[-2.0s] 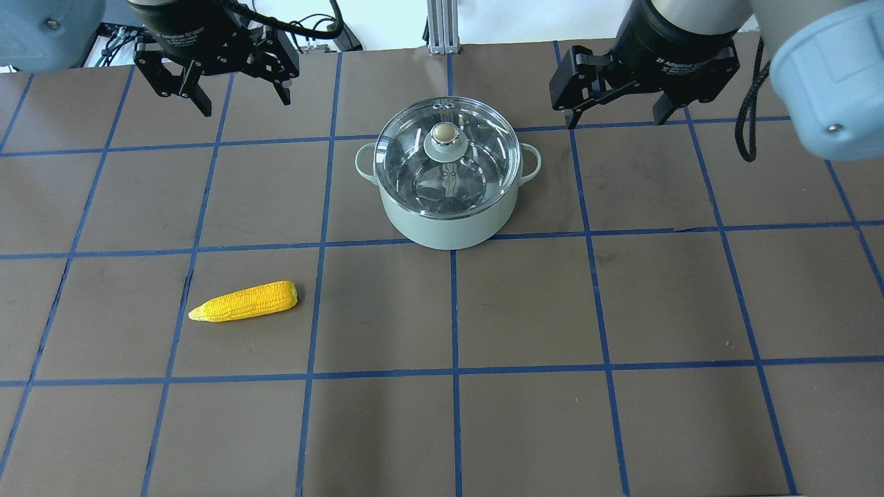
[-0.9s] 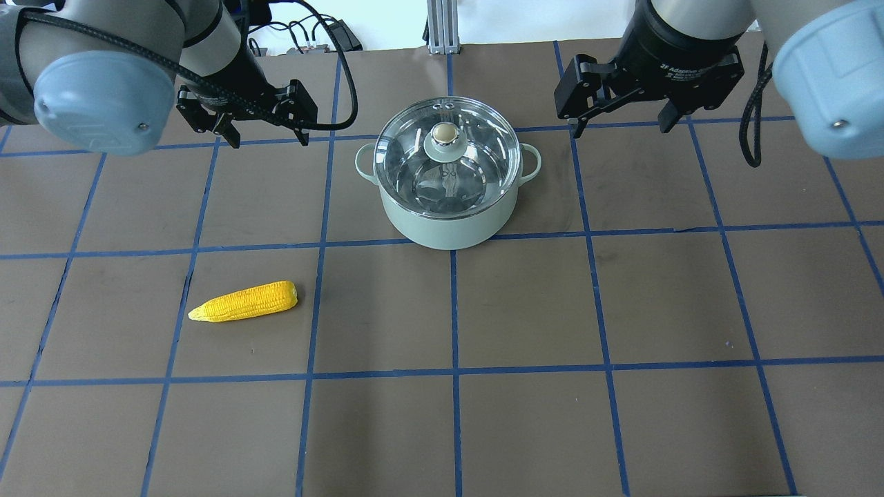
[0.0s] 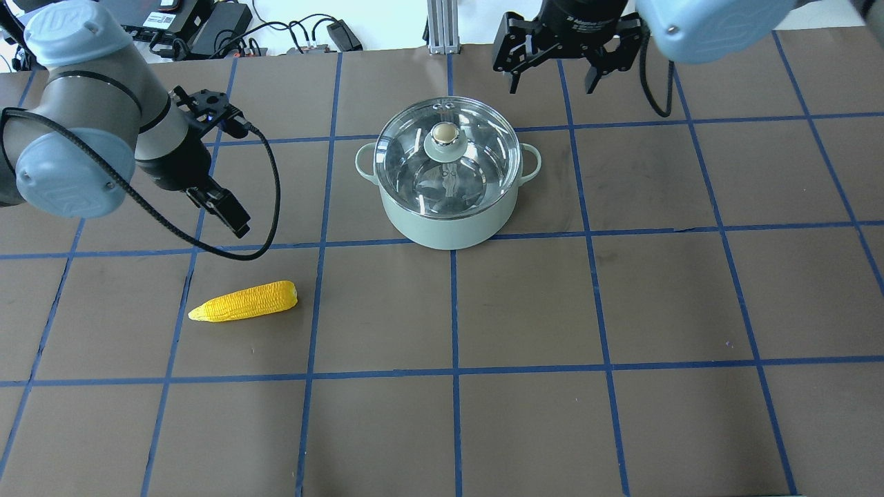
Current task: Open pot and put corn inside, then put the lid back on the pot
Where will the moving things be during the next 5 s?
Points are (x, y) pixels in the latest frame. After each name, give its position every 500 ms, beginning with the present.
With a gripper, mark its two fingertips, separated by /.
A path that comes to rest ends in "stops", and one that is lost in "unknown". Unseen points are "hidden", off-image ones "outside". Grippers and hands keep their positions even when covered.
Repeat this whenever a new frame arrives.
yellow corn cob: (246, 301) (246, 301) (246, 301) (246, 301) (246, 301) (246, 301) (246, 301) (243, 302) (230, 282) (216, 260) (267, 204)
glass pot lid: (447, 156) (447, 156) (447, 156) (447, 156) (447, 155) (446, 151) (461, 124) (566, 115) (613, 133) (655, 153) (656, 153)
robot's left gripper: (205, 205)/(243, 232) (206, 237)/(223, 275) (225, 269)/(236, 309) (235, 272)/(243, 312) (239, 270)/(246, 311) (244, 281)/(251, 322) (252, 282)/(259, 319) (253, 291)/(258, 313) (243, 299)/(249, 312) (224, 254)/(235, 262) (254, 187)/(269, 192)
robot's right gripper: (515, 91)/(584, 92) (433, 118)/(491, 120) (426, 127)/(479, 130) (423, 135)/(470, 141) (424, 139)/(463, 144) (429, 135)/(458, 139) (439, 103)/(470, 106) (536, 85)/(572, 88) (624, 117)/(662, 114) (635, 127)/(673, 124) (636, 127)/(674, 124)

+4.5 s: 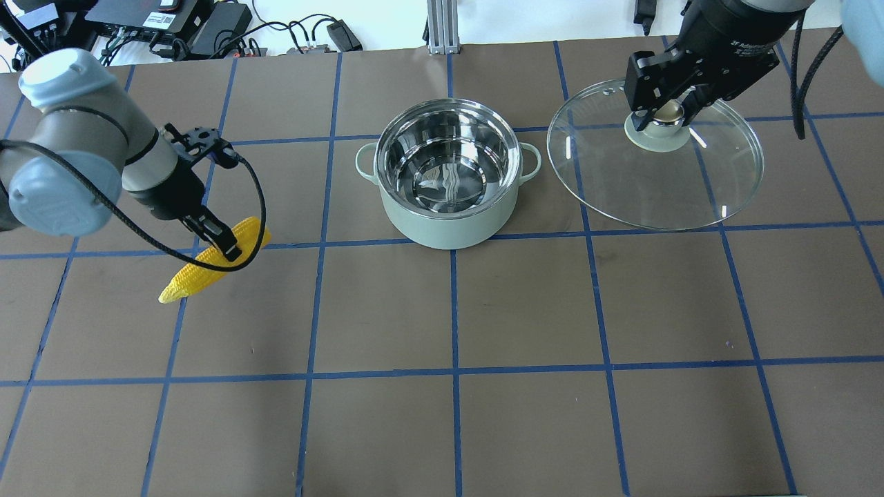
yellow corn cob: (215, 260) (268, 202) (321, 145) (374, 124) (424, 126) (439, 139) (440, 143) (439, 150) (436, 158) (432, 165) (432, 166)
robot's left gripper: (224, 252)/(235, 260) (256, 186)/(271, 190) (319, 123)/(336, 124) (368, 109)/(386, 107) (421, 111)/(438, 108) (432, 128)/(449, 125) (434, 134)/(451, 131) (441, 121)/(457, 118) (440, 122)/(469, 115) (428, 128)/(473, 119) (412, 110)/(468, 102)

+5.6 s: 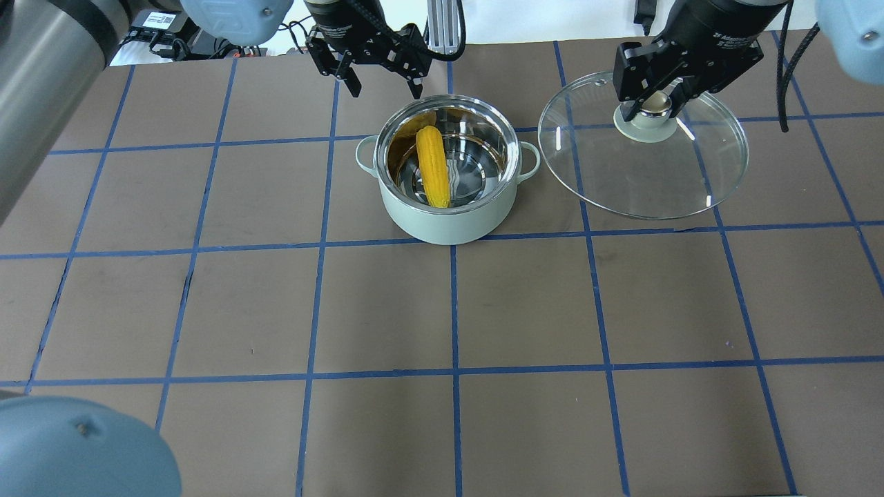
glass pot lid: (644, 144) (569, 131) (525, 133) (489, 139) (453, 145) (447, 147) stops
robot's left gripper: (358, 94)/(414, 96) (275, 110)/(326, 121) (228, 103)/(273, 127) (213, 102)/(252, 136) (196, 116)/(255, 126) (181, 130)/(249, 115) (176, 131)/(245, 113) (176, 131)/(245, 113) (172, 130)/(241, 112) (158, 144)/(230, 129) (161, 145)/(233, 130)
robot's right gripper: (624, 118)/(662, 115) (565, 107)/(602, 106) (453, 114)/(485, 117) (428, 119)/(457, 123) (428, 123)/(457, 128) (428, 126)/(456, 130) (428, 127)/(456, 131) (428, 129)/(456, 133) stops

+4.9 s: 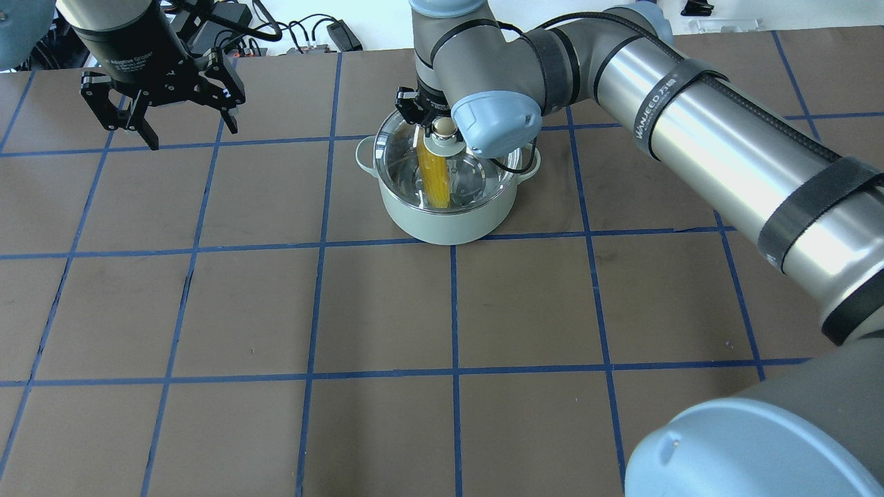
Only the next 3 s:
robot's right gripper: (429, 134)/(457, 138) (429, 136)/(457, 140) (422, 132)/(468, 139) (431, 113)/(489, 122) (526, 111)/(602, 119) (574, 128)/(655, 129) (577, 130)/(658, 130)

